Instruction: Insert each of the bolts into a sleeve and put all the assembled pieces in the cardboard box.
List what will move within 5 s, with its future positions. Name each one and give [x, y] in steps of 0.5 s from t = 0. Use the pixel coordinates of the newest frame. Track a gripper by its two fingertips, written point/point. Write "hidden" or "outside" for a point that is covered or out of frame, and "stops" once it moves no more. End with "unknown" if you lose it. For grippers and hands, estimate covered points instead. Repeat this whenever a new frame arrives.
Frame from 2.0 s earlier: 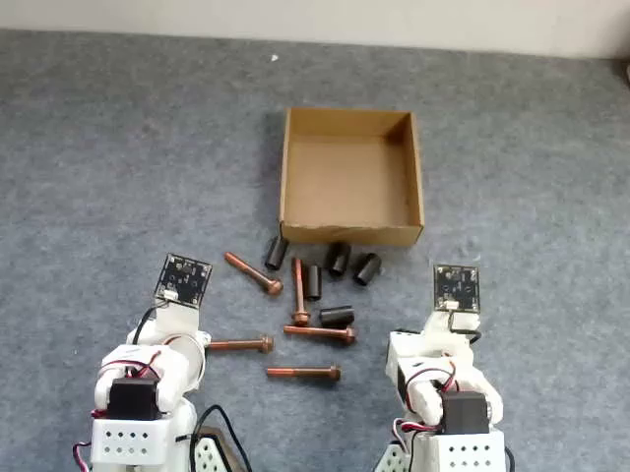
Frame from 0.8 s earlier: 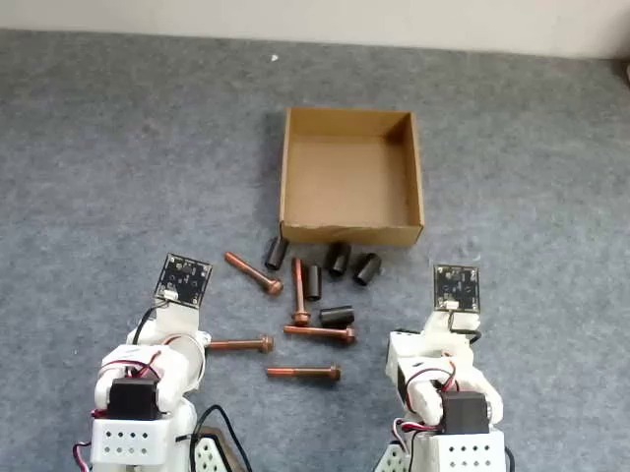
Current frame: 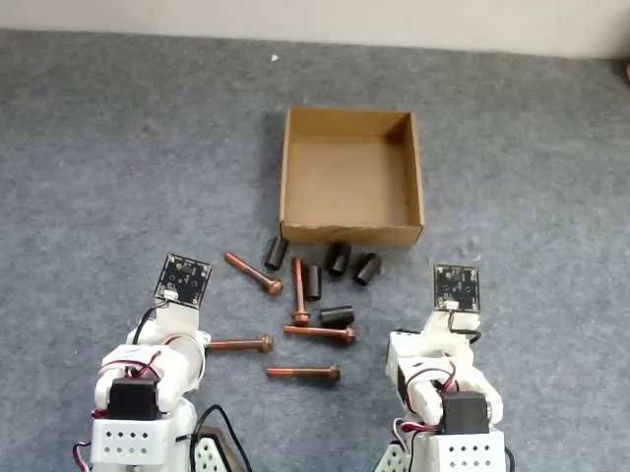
left gripper: [185, 343]/[195, 345] [185, 343]/[195, 345] [185, 343]/[195, 345] [185, 343]/[195, 345] [185, 343]/[195, 345] [185, 343]/[195, 345] [185, 343]/[195, 345] [181, 342]/[192, 344] [182, 338]/[194, 344] [197, 333]/[210, 348] [213, 328]/[227, 352]
right gripper: [425, 342]/[436, 342] [425, 342]/[436, 342] [435, 333]/[447, 333] [436, 304]/[452, 307] [375, 267]/[401, 275] [358, 266]/[384, 276] [361, 266]/[383, 275] [375, 264]/[395, 272] [392, 261]/[412, 268] [403, 263]/[422, 272] [414, 266]/[433, 276]

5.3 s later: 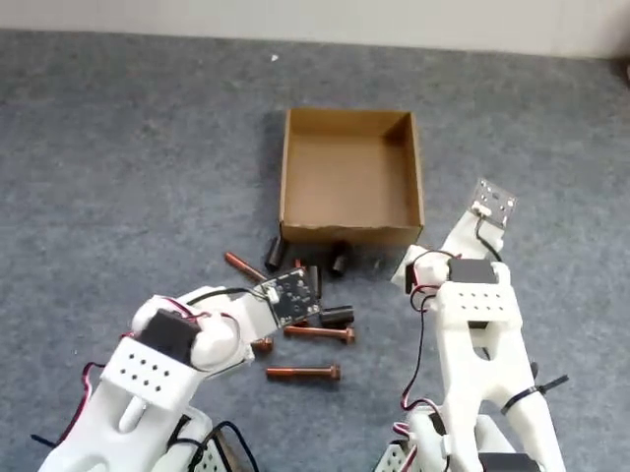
black sleeve: hidden hidden hidden hidden [397, 254] [349, 256] [308, 260] [297, 267] [297, 267] [297, 267] hidden
copper bolt: [238, 344] hidden hidden hidden [224, 267] [223, 245] [231, 229] [269, 238] [276, 235] [286, 241] [301, 253]
left gripper: [222, 324]/[237, 354] [232, 328]/[243, 351] [241, 332]/[249, 348] [238, 314]/[247, 324] [216, 263]/[231, 269] [207, 235]/[226, 233] [209, 215]/[232, 207] [249, 225]/[271, 217] [258, 225]/[279, 218] [271, 233]/[293, 230] [273, 246]/[299, 248]
right gripper: [420, 267]/[439, 278] [420, 268]/[439, 279] [420, 268]/[439, 279] [409, 265]/[430, 274] [382, 258]/[408, 262] [334, 259]/[360, 258] [294, 263]/[319, 256] [285, 272]/[308, 260] [285, 271]/[307, 259] [286, 271]/[307, 258] [293, 270]/[315, 257]

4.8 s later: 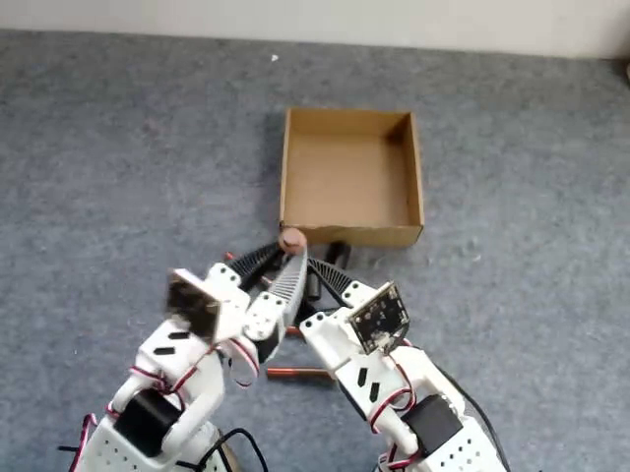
black sleeve: hidden hidden [328, 262] [343, 240] [359, 218] [372, 167] hidden [374, 195] hidden hidden hidden
copper bolt: [294, 252] [311, 255] [328, 258] [343, 237] [359, 216] [372, 172] [370, 192] [373, 198] hidden hidden hidden
left gripper: [283, 246]/[305, 247] [256, 247]/[289, 251] [229, 248]/[273, 255] [195, 268]/[234, 272] [160, 289]/[195, 290] [154, 293]/[187, 293] [154, 293]/[187, 293] [154, 293]/[187, 293] [154, 293]/[187, 293] [154, 293]/[184, 290] [154, 293]/[181, 287]
right gripper: [287, 272]/[309, 259] [300, 266]/[324, 255] [313, 261]/[340, 252] [330, 240]/[356, 232] [346, 219]/[372, 213] [361, 174]/[384, 171] [360, 186]/[381, 185] [362, 170]/[390, 168] [333, 206]/[363, 203] [321, 234]/[351, 230] [317, 253]/[348, 250]

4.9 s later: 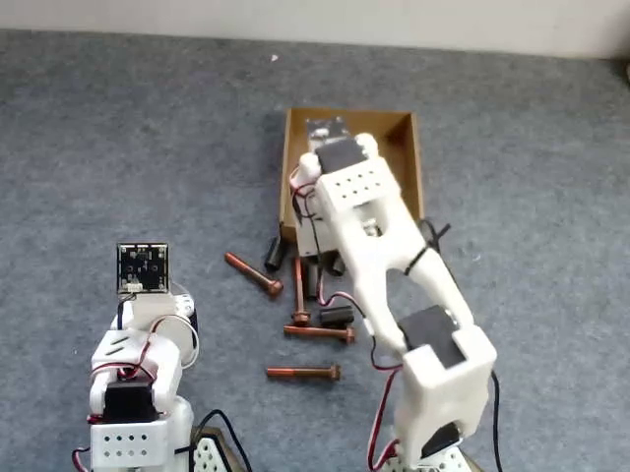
left gripper: [154, 293]/[181, 287] [154, 293]/[181, 287] [154, 293]/[181, 287] [155, 293]/[183, 288] [157, 283]/[188, 292] [193, 296]/[217, 321] [258, 324]/[269, 357] [295, 343]/[299, 376] [302, 352]/[307, 384] [306, 358]/[312, 390] [307, 378]/[310, 406]
right gripper: [317, 251]/[348, 247] [320, 262]/[350, 260] [340, 260]/[361, 258] [350, 258]/[371, 256] [383, 260]/[405, 262] [425, 258]/[446, 263] [451, 254]/[470, 263] [460, 253]/[478, 264] [463, 253]/[481, 265] [468, 255]/[486, 266] [468, 255]/[486, 266]

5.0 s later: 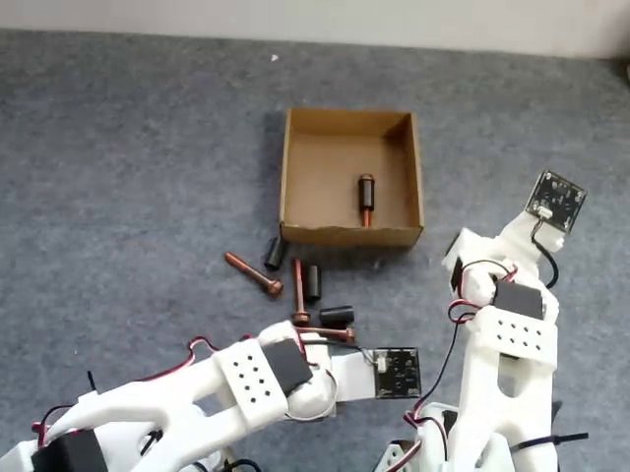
black sleeve: hidden hidden hidden hidden [417, 246] [371, 265] [345, 268] [324, 259] [323, 256] [316, 262] [315, 264]
copper bolt: hidden hidden hidden hidden hidden [262, 256] [251, 246] [254, 220] [296, 234] [299, 237] [307, 248]
left gripper: [307, 378]/[310, 406] [308, 379]/[311, 406] [314, 386]/[316, 400] [291, 328]/[299, 341] [270, 276]/[283, 286] [254, 250]/[275, 253] [242, 238]/[262, 238] [234, 208]/[256, 202] [277, 223]/[300, 219] [281, 227]/[304, 223] [290, 237]/[314, 240]
right gripper: [468, 255]/[486, 266] [468, 255]/[486, 266] [468, 255]/[486, 266] [436, 248]/[459, 256] [401, 246]/[428, 250] [356, 264]/[384, 265] [330, 270]/[357, 263] [307, 257]/[335, 251] [307, 262]/[334, 245] [301, 268]/[324, 250] [299, 268]/[323, 251]

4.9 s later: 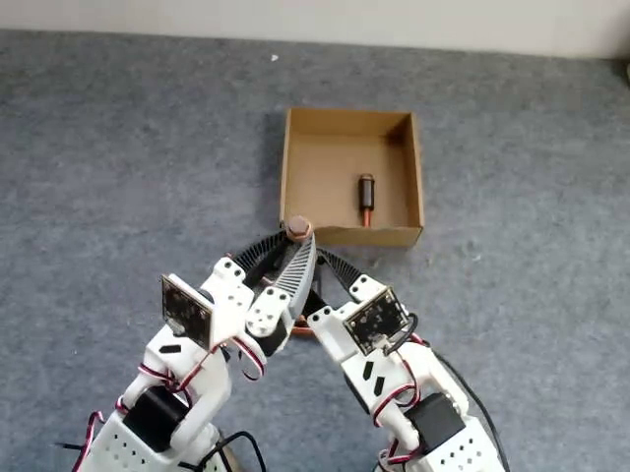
black sleeve: [366, 194] [366, 194] [366, 194] [366, 194] [366, 194] [366, 194] [366, 194] [350, 195] hidden hidden hidden
copper bolt: [366, 201] [366, 201] [366, 201] [366, 201] [366, 201] [366, 201] [366, 199] [352, 200] hidden hidden hidden
black sleeve: [315, 264] [313, 265] [340, 256] [354, 271] [363, 280] hidden hidden hidden hidden hidden [400, 179]
copper bolt: [305, 244] [313, 263] [340, 253] [354, 268] [364, 255] [368, 210] [374, 187] hidden hidden hidden [401, 189]
left gripper: [290, 234]/[313, 233] [287, 248]/[319, 266] [254, 262]/[298, 272] [207, 272]/[243, 277] [179, 278]/[210, 279] [179, 278]/[210, 279] [179, 278]/[210, 279] [179, 278]/[210, 279] [170, 279]/[199, 279] [156, 280]/[182, 277] [141, 280]/[165, 276]
right gripper: [299, 269]/[322, 251] [297, 264]/[327, 251] [326, 248]/[354, 238] [341, 266]/[367, 259] [351, 254]/[376, 249] [356, 205]/[379, 201] [362, 178]/[387, 175] [365, 174]/[396, 171] [342, 195]/[375, 190] [301, 225]/[332, 218] [260, 255]/[288, 247]

